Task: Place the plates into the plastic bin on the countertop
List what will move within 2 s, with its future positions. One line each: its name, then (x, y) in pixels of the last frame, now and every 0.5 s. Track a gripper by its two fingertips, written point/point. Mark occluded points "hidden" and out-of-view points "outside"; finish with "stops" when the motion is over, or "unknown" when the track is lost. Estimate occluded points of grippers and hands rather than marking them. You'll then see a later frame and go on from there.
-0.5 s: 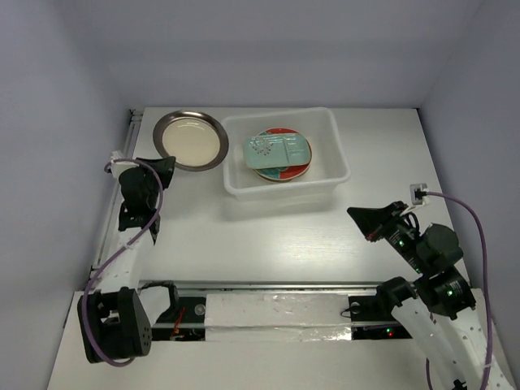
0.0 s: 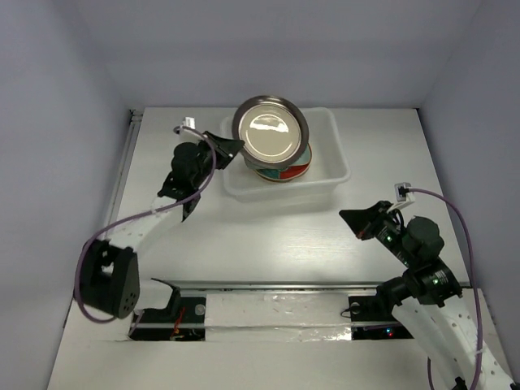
cream plate with metallic rim: (271, 132) (283, 143) (277, 141) stops
robot's left gripper: (240, 141)/(240, 141) (256, 147)/(256, 147) (243, 147)/(255, 139) (214, 120)/(236, 109) (192, 154)/(215, 152)
robot's right gripper: (339, 210)/(339, 210) (342, 211)/(342, 211) (343, 211)/(343, 211) (346, 204)/(358, 205) (391, 196)/(408, 199)

